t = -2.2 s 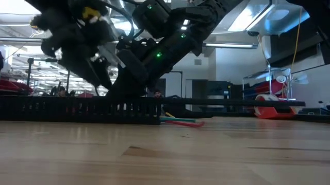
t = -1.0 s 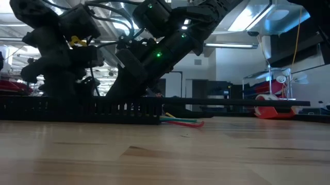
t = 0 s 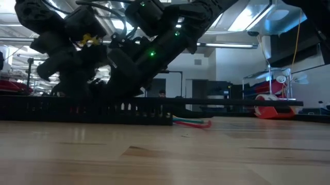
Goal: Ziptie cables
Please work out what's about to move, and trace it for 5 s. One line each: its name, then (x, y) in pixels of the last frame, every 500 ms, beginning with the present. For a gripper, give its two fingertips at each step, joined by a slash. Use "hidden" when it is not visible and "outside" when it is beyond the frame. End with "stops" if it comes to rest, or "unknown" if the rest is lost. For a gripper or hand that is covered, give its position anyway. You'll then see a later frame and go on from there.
black slotted cable duct with cover: (110, 109) (113, 109) (116, 109) (119, 109) (119, 109) (121, 108) (119, 108) (120, 108) (120, 108) (118, 108) (121, 108)
bundle of coloured cables: (102, 115) (104, 115) (106, 115) (108, 115) (110, 115) (112, 115) (111, 115) (112, 115) (111, 115) (110, 115) (113, 115)
black zip tie: (60, 97) (64, 97) (68, 97) (72, 97) (72, 97) (75, 96) (72, 96) (73, 96) (73, 96) (72, 96) (75, 96)
robot's left gripper: (108, 112)/(98, 110) (118, 84)/(107, 77) (89, 102)/(75, 98) (89, 115)/(78, 114) (92, 119)/(82, 119) (90, 116)/(79, 113) (91, 113)/(74, 105) (92, 118)/(82, 114) (92, 118)/(77, 110) (95, 117)/(86, 112) (110, 114)/(97, 110)
robot's right gripper: (100, 108)/(109, 109) (116, 107)/(124, 108) (114, 106)/(122, 106) (112, 104)/(120, 105) (106, 106)/(115, 107) (109, 104)/(117, 106) (107, 102)/(114, 105) (105, 100)/(113, 103) (107, 102)/(115, 105) (102, 97)/(111, 102) (96, 98)/(107, 102)

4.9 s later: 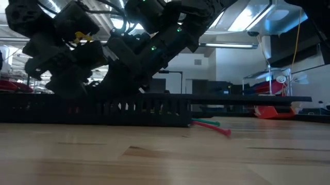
black slotted cable duct with cover: (121, 108) (123, 108) (123, 108) (123, 108) (123, 109) (123, 109) (122, 109) (122, 109) (122, 109) (114, 105) (112, 104)
bundle of coloured cables: (113, 115) (113, 115) (113, 115) (113, 115) (111, 114) (110, 114) (110, 114) (109, 114) (109, 114) (102, 108) (100, 106)
black zip tie: (91, 95) (91, 94) (87, 92) (91, 94) (93, 94) (88, 92) (83, 93) (77, 95) (78, 93) (78, 86) (78, 83)
black zip tie: (75, 96) (76, 96) (76, 96) (76, 96) (76, 96) (74, 96) (71, 96) (68, 96) (68, 96) (62, 90) (60, 88)
robot's left gripper: (105, 115)/(92, 111) (103, 90)/(91, 82) (100, 82)/(92, 76) (92, 95)/(83, 92) (88, 93)/(88, 93) (69, 95)/(69, 95) (24, 119)/(24, 119) (7, 136)/(6, 136) (26, 109)/(18, 106) (48, 78)/(45, 75) (47, 84)/(38, 78)
robot's right gripper: (96, 97)/(106, 102) (102, 102)/(112, 105) (102, 102)/(111, 105) (102, 102)/(111, 105) (102, 103)/(112, 105) (102, 103)/(112, 105) (103, 103)/(113, 106) (103, 103)/(113, 106) (104, 104)/(114, 106) (99, 98)/(109, 101) (101, 102)/(111, 104)

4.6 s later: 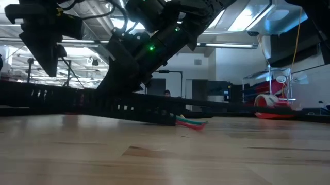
black slotted cable duct with cover: (112, 104) (112, 104) (111, 104) (108, 103) (106, 102) (107, 106) (107, 109) (107, 109) (105, 109) (106, 107) (107, 105)
bundle of coloured cables: (100, 106) (100, 106) (99, 106) (96, 104) (94, 103) (95, 109) (94, 113) (94, 113) (93, 113) (94, 110) (95, 106)
black zip tie: (78, 84) (78, 83) (78, 84) (74, 82) (72, 81) (72, 87) (69, 90) (68, 89) (67, 88) (67, 86) (67, 84)
black zip tie: (60, 89) (59, 88) (59, 88) (56, 87) (53, 85) (49, 91) (42, 94) (43, 94) (41, 93) (38, 88) (35, 82)
robot's left gripper: (52, 76)/(49, 73) (40, 82)/(29, 74) (53, 71)/(44, 67) (27, 79)/(9, 69) (40, 67)/(21, 54) (65, 69)/(50, 56) (64, 69)/(52, 56) (65, 69)/(53, 55) (62, 71)/(49, 60) (67, 69)/(53, 56) (65, 68)/(50, 56)
robot's right gripper: (98, 97)/(109, 101) (100, 101)/(111, 103) (98, 97)/(108, 100) (100, 100)/(110, 102) (92, 90)/(103, 95) (91, 90)/(104, 95) (78, 44)/(92, 56) (67, 35)/(78, 43) (55, 41)/(66, 47) (56, 34)/(65, 39) (51, 36)/(51, 36)

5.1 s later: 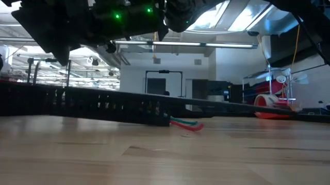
black slotted cable duct with cover: (107, 105) (104, 98) (99, 95) (98, 94) (103, 85) (102, 76) (67, 89) (80, 78) (84, 71) (80, 63) (82, 70)
bundle of coloured cables: (95, 105) (91, 98) (86, 92) (86, 92) (91, 82) (91, 71) (60, 89) (72, 75) (75, 66) (73, 58) (74, 66)
black zip tie: (68, 83) (69, 76) (61, 68) (64, 68) (72, 57) (75, 47) (34, 52) (55, 46) (69, 40) (64, 33) (65, 41)
black zip tie: (35, 81) (42, 71) (34, 61) (35, 63) (44, 50) (45, 39) (5, 59) (28, 41) (42, 31) (38, 21) (39, 33)
robot's left gripper: (66, 65)/(52, 54) (69, 63)/(62, 54) (76, 39)/(69, 19) (86, 39)/(88, 19) (88, 37)/(92, 16) (75, 42)/(77, 25) (75, 34)/(63, 21) (92, 21)/(77, 12) (106, 3)/(91, 1) outside (105, 12)/(97, 2)
robot's right gripper: (50, 35)/(50, 35) (52, 39)/(52, 39) (59, 71)/(59, 71) (61, 69)/(61, 69) (72, 55)/(72, 55) (75, 47)/(75, 47) (76, 48)/(82, 51) (81, 53)/(85, 55) (87, 50)/(89, 53) (83, 42)/(85, 46) (102, 47)/(104, 50)

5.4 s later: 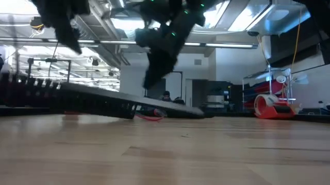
black slotted cable duct with cover: (82, 99) (88, 99) (93, 100) (94, 97) (95, 93) (94, 90) (89, 93) (90, 93) (92, 88) (92, 84) (92, 97)
bundle of coloured cables: (73, 100) (78, 100) (83, 100) (82, 97) (80, 92) (77, 89) (72, 92) (72, 90) (76, 84) (78, 80) (80, 93)
black zip tie: (51, 71) (61, 75) (72, 79) (77, 77) (81, 73) (82, 71) (72, 73) (75, 73) (92, 72) (97, 70) (94, 79)
black zip tie: (17, 67) (28, 68) (38, 70) (39, 74) (37, 79) (34, 81) (26, 78) (25, 76) (32, 59) (46, 57) (52, 77)
robot's left gripper: (81, 52)/(76, 42) (84, 56)/(89, 43) (85, 56)/(93, 43) (88, 55)/(94, 42) (73, 50)/(77, 38) (76, 33)/(79, 18) (75, 34)/(77, 20) (77, 34)/(78, 20) (71, 32)/(72, 16) (54, 26)/(54, 10) (53, 29)/(55, 17)
robot's right gripper: (141, 82)/(143, 83) (130, 39)/(133, 45) (82, 50)/(93, 59) (62, 56)/(77, 61) (67, 61)/(67, 61) (75, 105)/(75, 105) (65, 64)/(69, 65) (68, 57)/(84, 61) (91, 62)/(91, 62) (98, 88)/(98, 88) (96, 100)/(96, 100)

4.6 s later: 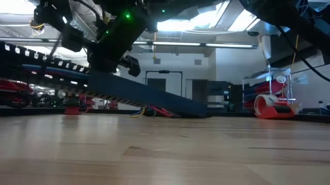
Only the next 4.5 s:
black slotted cable duct with cover: (92, 84) (93, 100) (91, 99) (90, 103) (90, 108) stops
bundle of coloured cables: (78, 79) (80, 97) (79, 96) (77, 99) (77, 105) stops
black zip tie: (97, 69) (93, 81) (88, 78) (86, 77) (87, 75) (88, 63) (89, 58) stops
black zip tie: (49, 58) (53, 81) (42, 76) (28, 105) (24, 127) (24, 126) (24, 126) (24, 126) (24, 126) (22, 123)
robot's left gripper: (52, 24)/(52, 8) (59, 28)/(61, 20) (62, 20)/(62, 11) (63, 22)/(63, 14) (74, 28)/(78, 24) (64, 24)/(66, 20) (82, 19)/(83, 12) (53, 49)/(48, 41) (47, 72)/(41, 73) (54, 91)/(51, 100)
robot's right gripper: (98, 90)/(98, 90) (97, 107)/(97, 107) (89, 94)/(89, 94) (82, 78)/(87, 79) (48, 49)/(58, 55) (94, 19)/(101, 24) (142, 55)/(144, 56) (155, 57)/(154, 59) (149, 54)/(149, 57) (151, 55)/(150, 57)

